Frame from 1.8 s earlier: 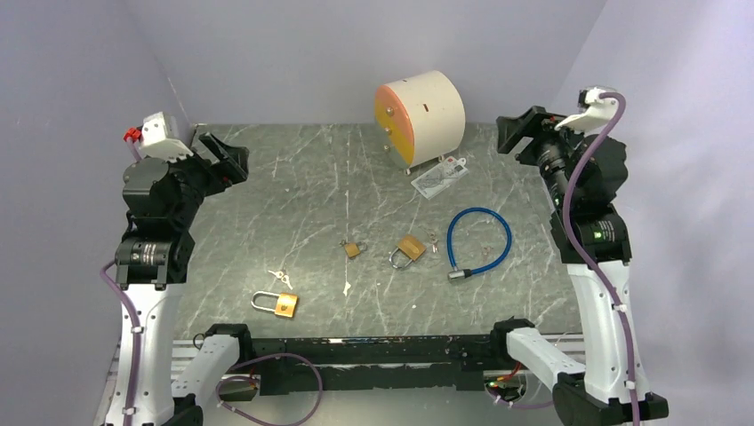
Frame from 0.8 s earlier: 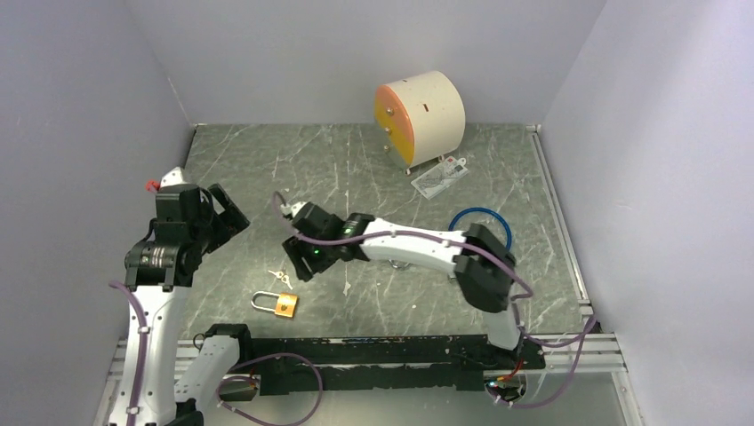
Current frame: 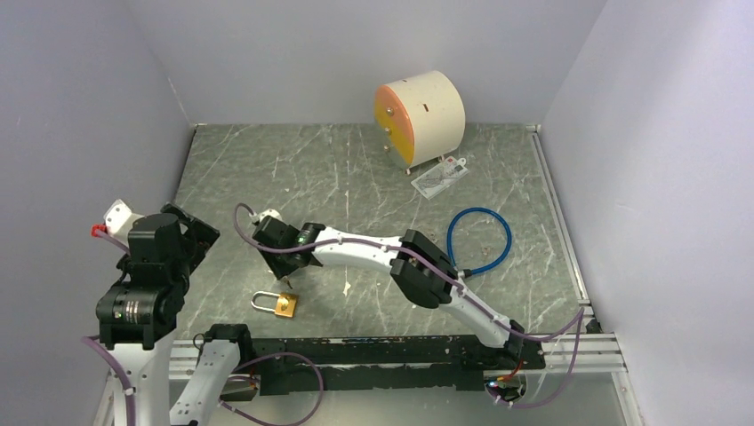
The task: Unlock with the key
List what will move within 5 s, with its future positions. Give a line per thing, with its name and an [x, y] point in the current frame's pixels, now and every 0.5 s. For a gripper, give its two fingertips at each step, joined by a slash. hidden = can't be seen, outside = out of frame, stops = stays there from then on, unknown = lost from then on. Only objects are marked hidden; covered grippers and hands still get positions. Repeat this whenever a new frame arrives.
silver keys on ring: [280, 278] [296, 280] [311, 279] hidden hidden [313, 278] [314, 278] [316, 277] [310, 269] [305, 263] [304, 267]
robot's left gripper: [179, 258]/[205, 225] [186, 267]/[211, 234] [193, 271]/[216, 238] [192, 272]/[215, 238] [217, 283]/[237, 250] [252, 294]/[269, 262] [245, 302]/[260, 269] [256, 300]/[269, 267] [285, 286]/[293, 253] [306, 282]/[305, 256] [306, 265]/[306, 265]
robot's right gripper: [278, 273]/[288, 267] [304, 274]/[304, 274] [312, 281]/[322, 272] [314, 279]/[315, 277] [324, 268]/[324, 268] [310, 269]/[320, 262] [312, 279]/[320, 272] [320, 275]/[320, 275] [312, 258]/[312, 258] [304, 259]/[304, 259] [308, 264]/[308, 264]

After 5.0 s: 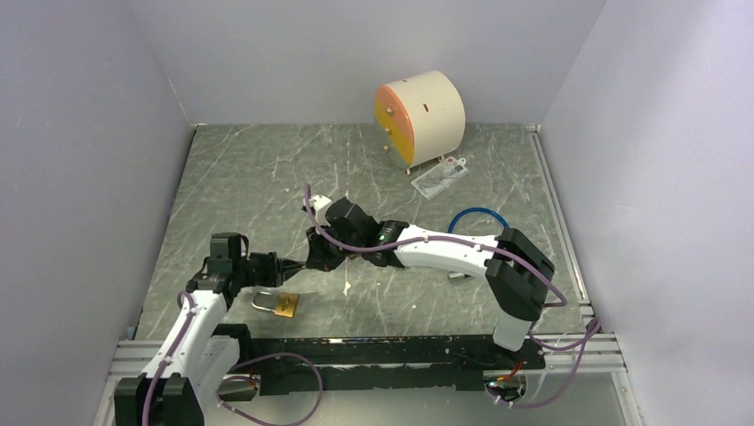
silver keys on ring: [304, 267] [292, 217] [293, 210] [294, 204] [295, 193] [305, 154] [306, 154] [307, 151] [308, 151] [308, 150] [312, 170]
robot's left gripper: [305, 263]/[305, 263] [293, 209]/[293, 209] [296, 182]/[296, 182] [295, 177]/[295, 177] [295, 174]/[295, 174] [293, 179]/[293, 168] [301, 173]/[297, 168] [316, 169]/[314, 169] [316, 168]/[313, 170] [317, 169]/[316, 170] [317, 179]/[317, 179]
robot's right gripper: [308, 264]/[309, 263] [304, 223]/[319, 217] [295, 199]/[302, 196] [295, 189]/[297, 188] [290, 188]/[290, 188] [303, 153]/[303, 153] [307, 144]/[307, 144] [307, 142]/[307, 142] [310, 140]/[310, 140] [307, 145]/[307, 145] [312, 154]/[312, 155]

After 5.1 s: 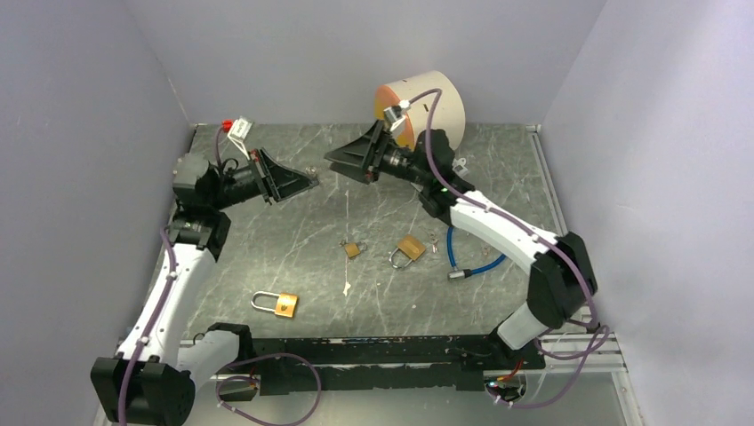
silver keys on ring: [313, 179] [311, 200] [308, 211] [311, 213] [319, 176] [320, 156] [315, 154] [317, 155] [320, 165] [319, 187] [318, 210]
robot's left gripper: [317, 180]/[317, 180] [312, 206]/[312, 206] [311, 216]/[311, 216] [311, 220]/[311, 220] [305, 194]/[313, 201] [299, 157]/[301, 152] [303, 145]/[303, 145] [306, 149]/[306, 149] [304, 166]/[304, 166] [307, 198]/[307, 198] [307, 203]/[307, 203]
robot's right gripper: [326, 154]/[330, 164] [312, 173]/[317, 164] [306, 203]/[307, 200] [307, 206]/[307, 206] [320, 171]/[320, 171] [324, 145]/[324, 145] [319, 141]/[319, 141] [318, 143]/[318, 143] [320, 159]/[328, 157] [319, 199]/[318, 185] [316, 206]/[315, 203]

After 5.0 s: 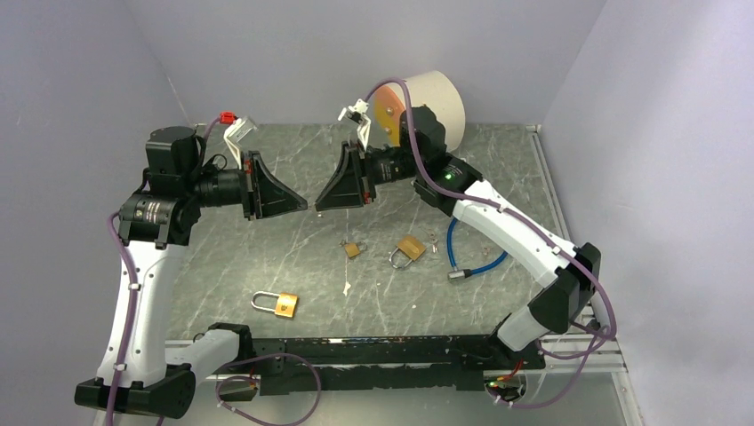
silver keys on ring: [318, 212] [323, 215] [337, 220] [349, 231] [352, 229] [356, 228] [364, 233] [367, 237] [359, 243] [346, 254] [339, 258]
long-shackle brass padlock: [278, 304] [278, 304] [278, 304] [279, 301] [283, 296] [287, 290] [295, 270] [297, 264] [301, 259] [309, 249] [313, 245]
robot's left gripper: [307, 203]/[307, 203] [306, 200]/[307, 202] [257, 231]/[282, 205] [271, 305]/[286, 273] [280, 316]/[294, 286] [280, 310]/[291, 291] [291, 272]/[309, 260] [289, 276]/[310, 260] [297, 273]/[308, 264] [310, 264]/[323, 250] [316, 258]/[326, 240]
robot's right gripper: [316, 206]/[315, 204] [313, 207]/[313, 207] [341, 213]/[341, 213] [350, 224]/[350, 224] [356, 220]/[356, 220] [358, 221]/[358, 221] [368, 225]/[368, 225] [370, 231]/[370, 231] [369, 238]/[369, 238] [347, 251]/[347, 251] [339, 255]/[339, 255]

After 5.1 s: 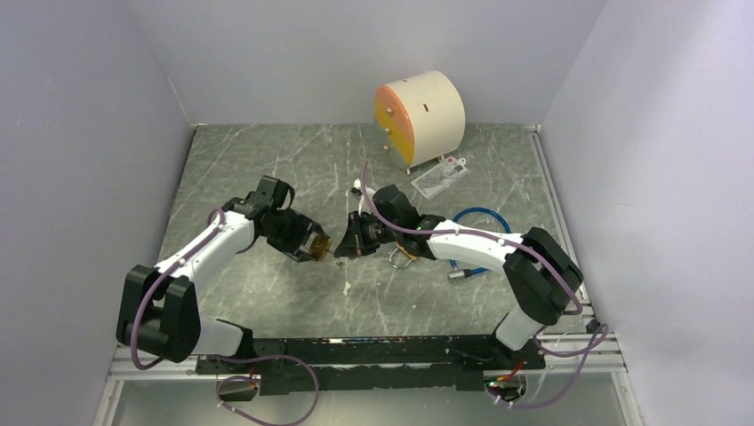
silver keys on ring: [338, 259] [339, 259] [338, 257] [335, 254] [331, 251] [331, 251] [333, 249] [333, 243] [333, 235] [326, 220] [326, 220]
long-shackle brass padlock: [313, 245] [313, 243] [313, 242] [312, 241] [309, 240] [308, 240] [311, 238] [313, 237] [315, 225] [312, 203] [318, 193]
robot's left gripper: [318, 256]/[327, 239] [318, 254]/[327, 237] [318, 254]/[327, 237] [319, 254]/[326, 236] [315, 252]/[321, 234] [317, 249]/[321, 231] [318, 249]/[322, 230] [321, 248]/[326, 229] [320, 235]/[326, 216] [319, 208]/[325, 193] [318, 202]/[329, 202]
robot's right gripper: [336, 254]/[336, 254] [337, 254]/[337, 254] [338, 250]/[338, 250] [336, 250]/[336, 250] [330, 246]/[330, 246] [331, 244]/[331, 244] [331, 243]/[331, 243] [329, 240]/[329, 240] [332, 230]/[332, 230] [334, 205]/[336, 211] [342, 184]/[353, 183]

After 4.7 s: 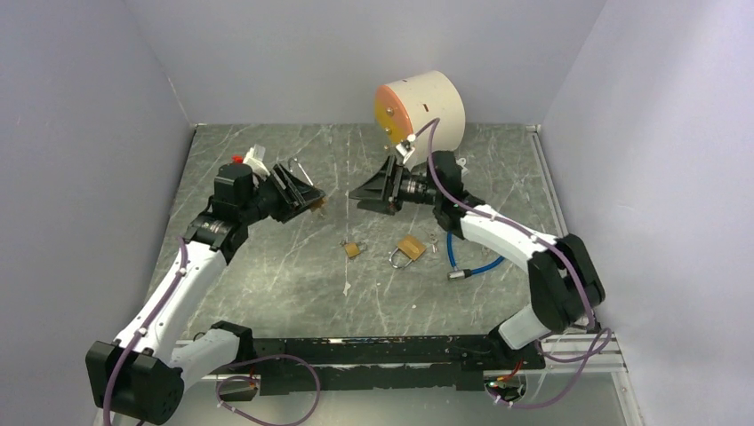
silver keys on ring: [322, 212] [331, 227] [329, 230] [327, 232] [334, 234] [332, 235] [319, 231] hidden [305, 220] stops
long-shackle brass padlock: [310, 192] [325, 194] [326, 199] [327, 204] [336, 208] [337, 212] [328, 211] [314, 202] stops
robot's left gripper: [312, 203]/[322, 193] [323, 205]/[333, 211] [320, 212]/[331, 218] [319, 215]/[330, 222] [316, 218]/[335, 227] [298, 223]/[322, 224] [293, 227]/[319, 222] [289, 220]/[317, 211] [279, 224]/[307, 213] [279, 238]/[303, 225] [275, 242]/[300, 229]
robot's right gripper: [349, 196]/[356, 205] [325, 182]/[340, 177] [333, 187]/[340, 186] [331, 190]/[331, 190] [336, 189]/[336, 189] [348, 205]/[348, 205] [323, 192]/[323, 192] [310, 173]/[324, 174] [339, 190]/[353, 189] [340, 242]/[347, 240] [339, 241]/[346, 240]

